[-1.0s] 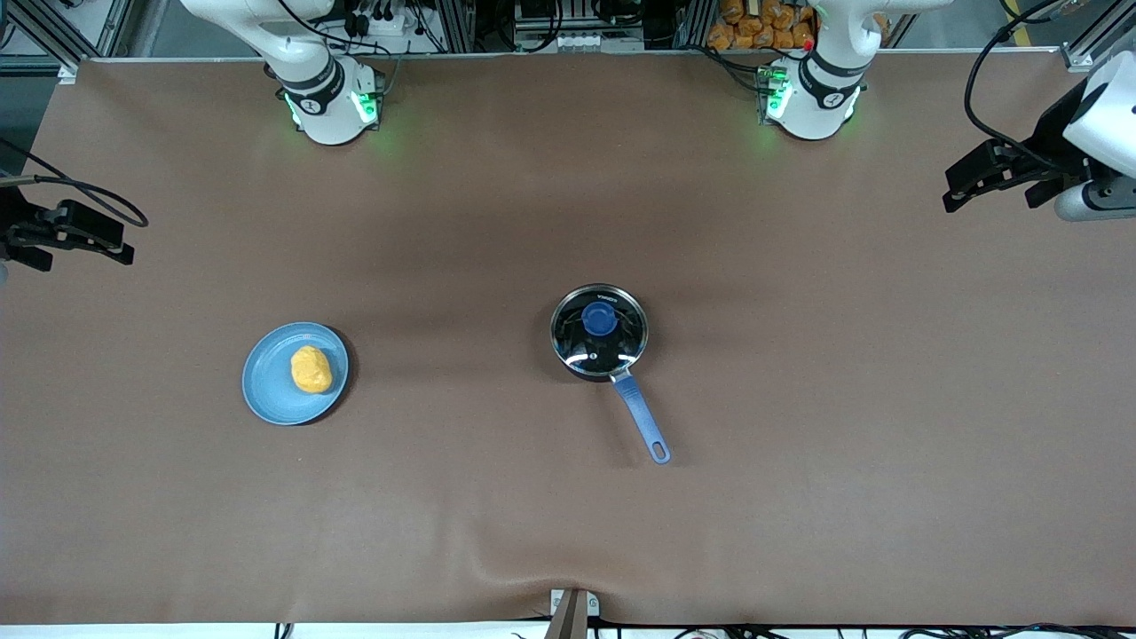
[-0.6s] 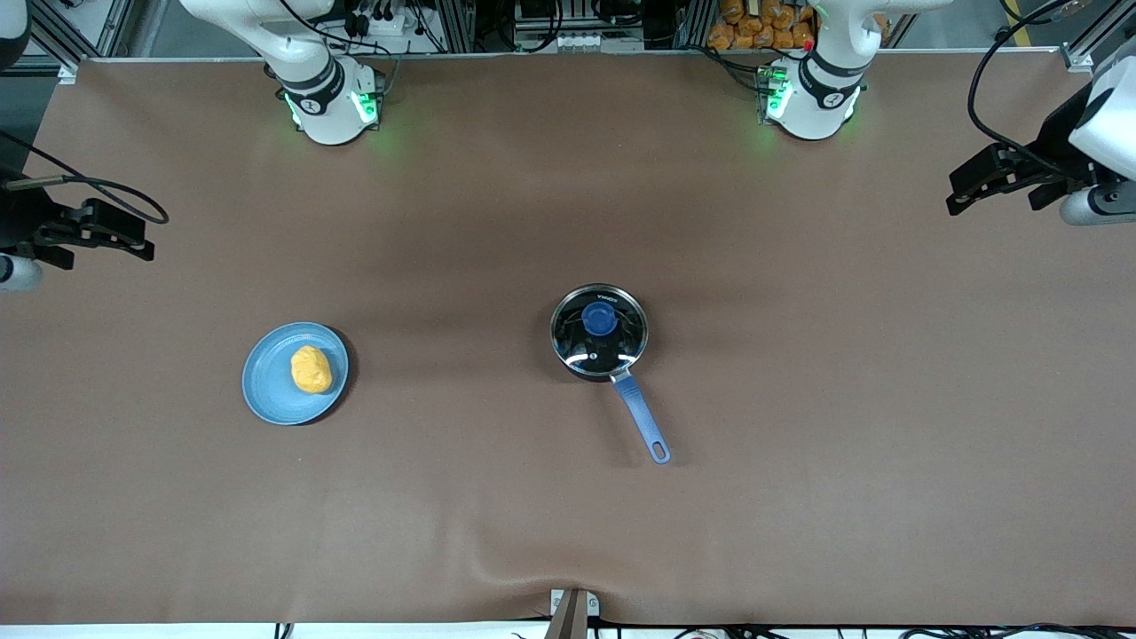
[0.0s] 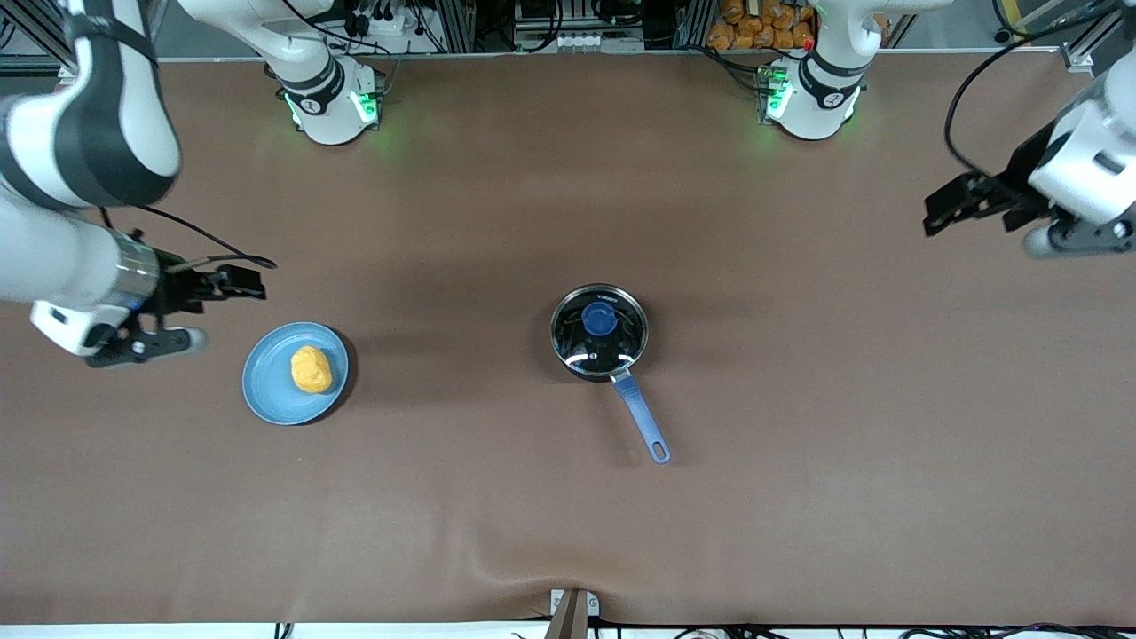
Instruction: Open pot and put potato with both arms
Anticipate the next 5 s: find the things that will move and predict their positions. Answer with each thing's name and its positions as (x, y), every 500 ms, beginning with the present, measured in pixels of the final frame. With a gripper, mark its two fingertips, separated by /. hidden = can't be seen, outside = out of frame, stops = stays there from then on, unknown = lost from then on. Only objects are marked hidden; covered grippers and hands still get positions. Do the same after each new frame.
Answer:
yellow potato: (311, 369) (311, 369) (311, 369) (311, 369) (311, 369) (311, 374) (306, 379) (310, 378) (365, 354) (416, 335) (484, 317)
glass lid with blue knob: (598, 330) (598, 330) (598, 330) (598, 330) (598, 330) (598, 330) (598, 330) (598, 330) (600, 331) (617, 343) (710, 369)
robot's left gripper: (930, 230)/(1003, 224) (810, 304)/(874, 302) (712, 322)/(770, 313) (631, 314)/(683, 301) (592, 314)/(641, 302) (579, 319)/(627, 305) (577, 322)/(625, 310) (578, 327)/(625, 314) (585, 329)/(617, 320) (582, 335)/(613, 326) (703, 373)/(737, 363)
robot's right gripper: (203, 306)/(260, 293) (248, 347)/(296, 321) (275, 372)/(316, 343) (288, 374)/(324, 347) (291, 380)/(328, 354) (299, 379)/(322, 363) (293, 385)/(317, 367) (299, 383)/(323, 364) (356, 355)/(383, 340) (398, 333)/(428, 322) (466, 311)/(497, 302)

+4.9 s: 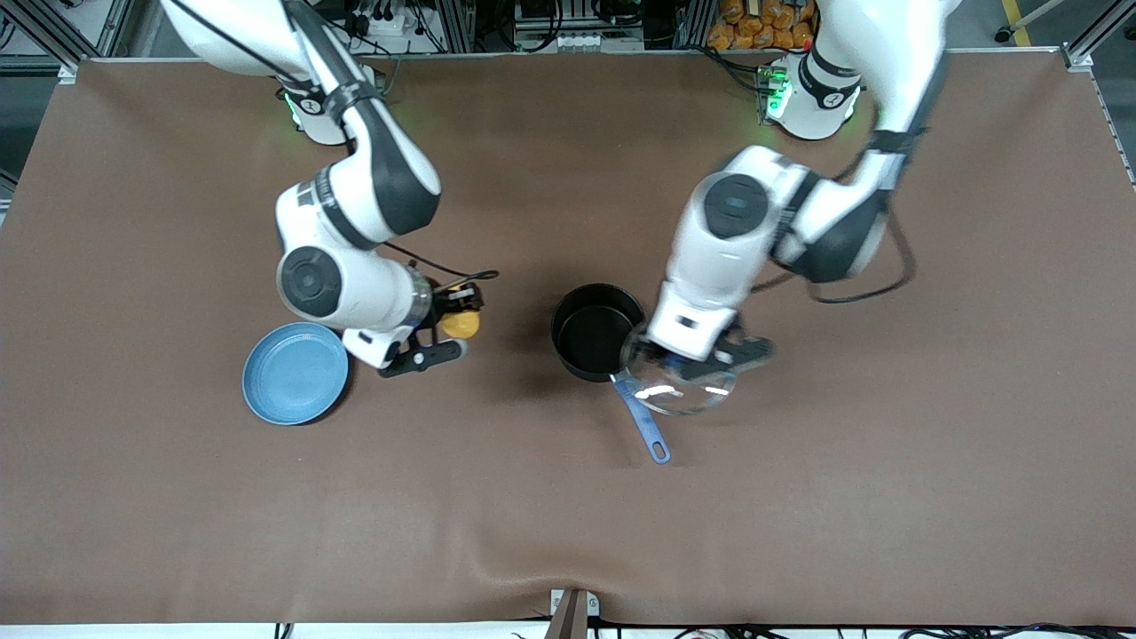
yellow potato: (458, 319) (551, 311) (598, 316) (605, 325) (604, 333) stops
glass lid with blue knob: (678, 367) (791, 372) (836, 368) stops
robot's left gripper: (657, 362)/(690, 352) (785, 376)/(817, 366) (833, 370)/(861, 362) (834, 370)/(862, 363) (844, 383)/(892, 374) (920, 305)/(987, 294) (943, 257)/(1018, 247) (961, 235)/(1034, 226) stops
robot's right gripper: (444, 315)/(475, 305) (532, 308)/(564, 298) (583, 317)/(612, 305) (590, 326)/(619, 315) (588, 336)/(616, 325) (590, 339)/(619, 329) (587, 338)/(632, 323) (535, 318)/(588, 305) (370, 330)/(431, 326) (239, 325)/(302, 321) (149, 289)/(217, 286)

